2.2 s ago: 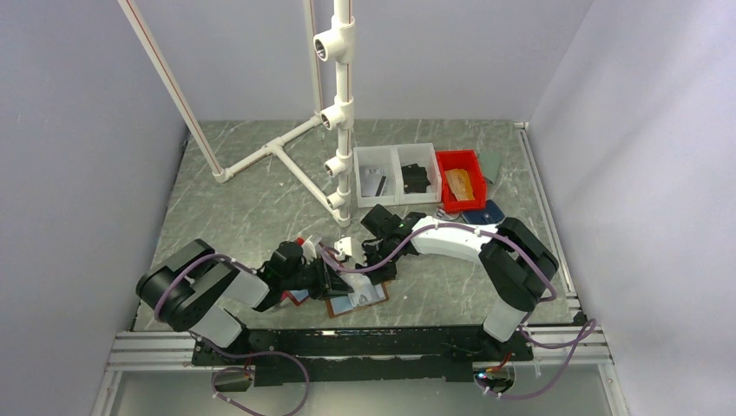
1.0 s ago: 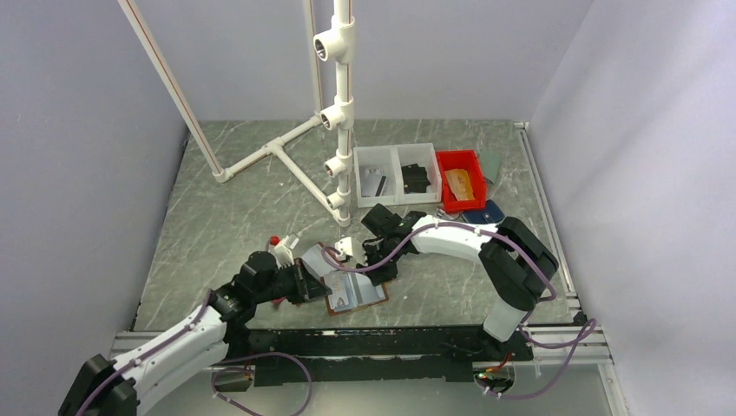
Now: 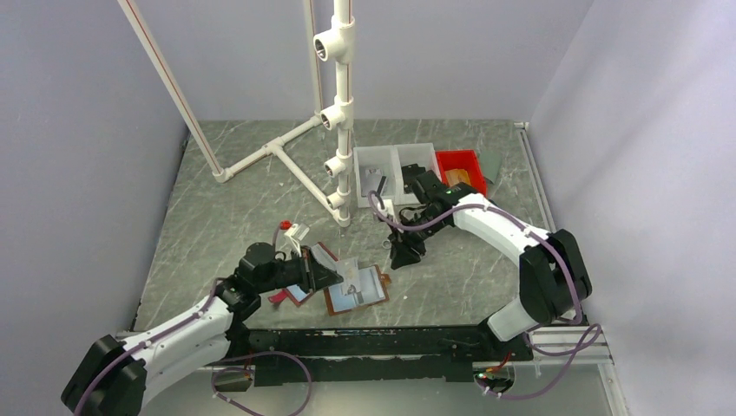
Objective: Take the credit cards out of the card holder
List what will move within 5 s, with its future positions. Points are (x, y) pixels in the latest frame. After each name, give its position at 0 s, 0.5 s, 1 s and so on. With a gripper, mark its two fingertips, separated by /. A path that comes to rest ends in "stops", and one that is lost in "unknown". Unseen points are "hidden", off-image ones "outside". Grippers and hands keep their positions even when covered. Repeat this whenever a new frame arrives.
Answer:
silver credit card: (348, 276) (363, 271) (371, 272) (379, 273) (389, 267) (400, 257) (410, 244) (414, 237) (415, 212) (406, 183) (391, 173)
robot's left gripper: (342, 278)/(342, 278) (356, 272)/(356, 272) (369, 275)/(369, 275) (365, 269)/(371, 274) (346, 262)/(366, 270) (337, 271)/(356, 272) (332, 278)/(351, 276) (328, 265)/(347, 269) (327, 270)/(346, 276) stops
robot's right gripper: (391, 267)/(390, 259) (385, 268)/(382, 259) (382, 266)/(381, 263) (384, 266)/(384, 266) (395, 263)/(395, 263) (407, 248)/(407, 248) (417, 238)/(417, 238) (419, 234)/(419, 234) (419, 199)/(419, 199) (411, 174)/(411, 174) (388, 163)/(388, 163)

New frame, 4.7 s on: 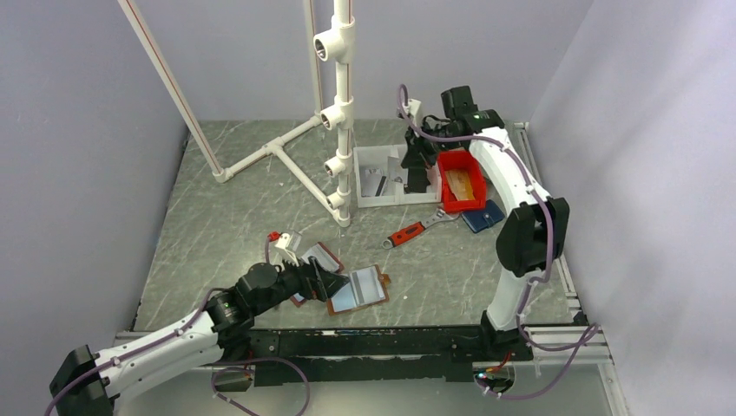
silver credit card: (398, 171) (385, 175) (374, 179) stops
robot's right gripper: (401, 165)/(401, 165) (380, 164)/(380, 164) (375, 173)/(375, 173) (375, 177)/(375, 177) (378, 174)/(381, 170) (380, 176)/(384, 172) (381, 182)/(388, 174) (388, 196)/(398, 184) (402, 203)/(413, 186) (403, 225)/(408, 202) (393, 253)/(391, 228)

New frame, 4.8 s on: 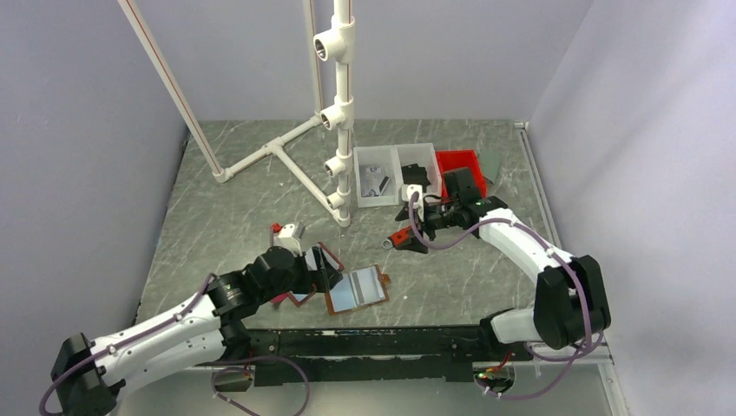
robot's left gripper: (314, 276)/(341, 275) (330, 275)/(346, 274) (347, 280)/(353, 279) (348, 284)/(353, 283) (349, 286)/(355, 285) (349, 286)/(358, 284) (351, 287)/(362, 284) (354, 288)/(368, 285) (351, 289)/(362, 286) (347, 289)/(353, 287) (345, 288)/(345, 288)
robot's right gripper: (396, 246)/(395, 220) (384, 267)/(380, 254) (373, 280)/(372, 278) (374, 276)/(374, 275) (373, 279)/(373, 278) (370, 281)/(370, 280) (370, 283)/(369, 282) (359, 281)/(358, 280) stops

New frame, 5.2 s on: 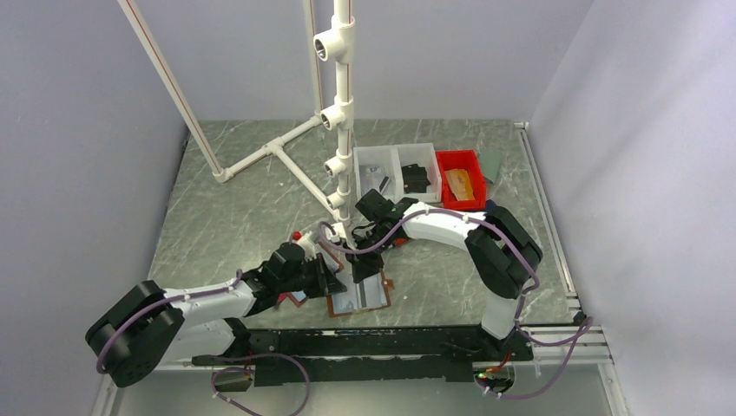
brown card holder: (358, 294) (347, 276) (345, 268) (341, 263) (341, 262) (342, 265) (345, 268) (345, 269) (342, 266) stops
silver credit card: (347, 298) (341, 283) (340, 277) (339, 272) (339, 271) (341, 272) (345, 275) (346, 276) (345, 273) (348, 271) (361, 260)
robot's left gripper: (345, 288)/(345, 288) (338, 275)/(338, 275) (338, 271)/(338, 271) (338, 267)/(338, 267) (334, 264)/(334, 264) (337, 264)/(337, 264) (332, 264)/(335, 266) (337, 269)/(337, 269) (333, 267)/(333, 267) stops
robot's right gripper: (354, 282)/(353, 278) (353, 274)/(351, 269) (354, 267)/(351, 260) (351, 271)/(348, 264) (350, 270)/(348, 263) (344, 267)/(344, 267) (347, 273)/(347, 273) (349, 272)/(348, 271) (349, 272)/(348, 272) (353, 271)/(353, 271) (371, 265)/(371, 265)

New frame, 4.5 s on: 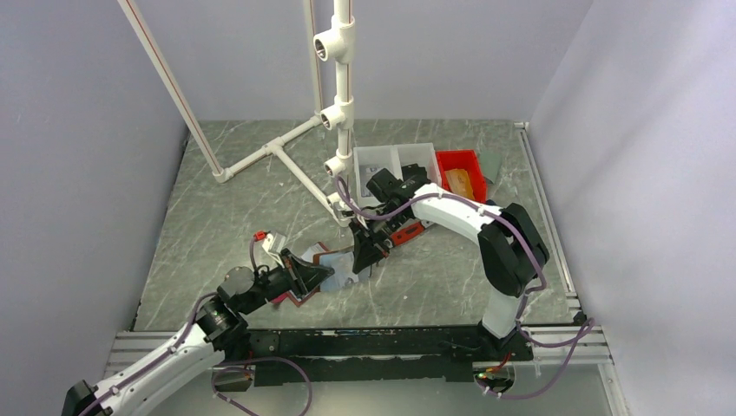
silver credit card: (348, 271) (362, 259) (375, 247) (387, 235) (397, 211) (406, 188) (411, 169) (390, 176) (376, 181) stops
robot's left gripper: (333, 269)/(333, 269) (329, 270)/(329, 270) (332, 263)/(332, 263) (334, 258)/(334, 258) (335, 257)/(335, 257) (335, 259)/(335, 259) (336, 260)/(336, 260) (336, 259)/(336, 259) (336, 259)/(336, 259) (337, 259)/(337, 259) (341, 255)/(341, 255)
robot's right gripper: (354, 271)/(354, 271) (372, 265)/(372, 265) (385, 252)/(385, 252) (394, 235)/(394, 235) (411, 215)/(411, 215) (424, 182)/(424, 182) (415, 169)/(415, 169) (383, 171)/(383, 171) (379, 178)/(382, 176) (386, 168)/(390, 163) (402, 205)/(404, 199)

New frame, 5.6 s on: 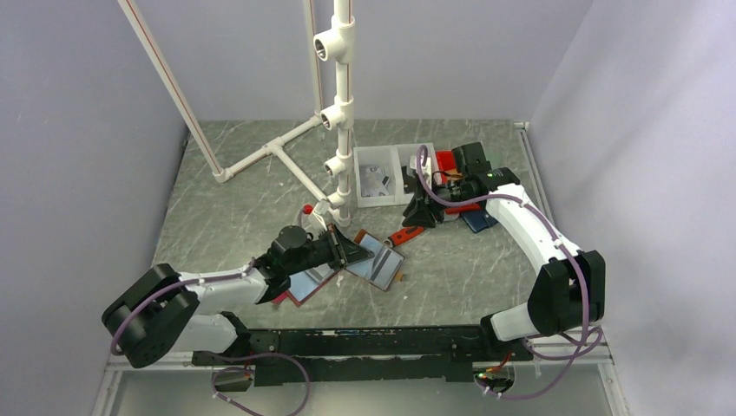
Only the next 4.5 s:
brown card holder: (374, 260) (358, 276) (354, 280) stops
robot's left gripper: (373, 253)/(373, 253) (350, 268)/(350, 268) (336, 277)/(336, 277) (321, 279)/(329, 277) (328, 267)/(336, 265) (338, 268)/(345, 265) (335, 266)/(342, 261) (334, 269)/(342, 264) stops
robot's right gripper: (403, 223)/(403, 215) (392, 238)/(391, 229) (382, 266)/(380, 258) (372, 276)/(371, 272) (368, 275)/(368, 274) (368, 272)/(368, 272) stops

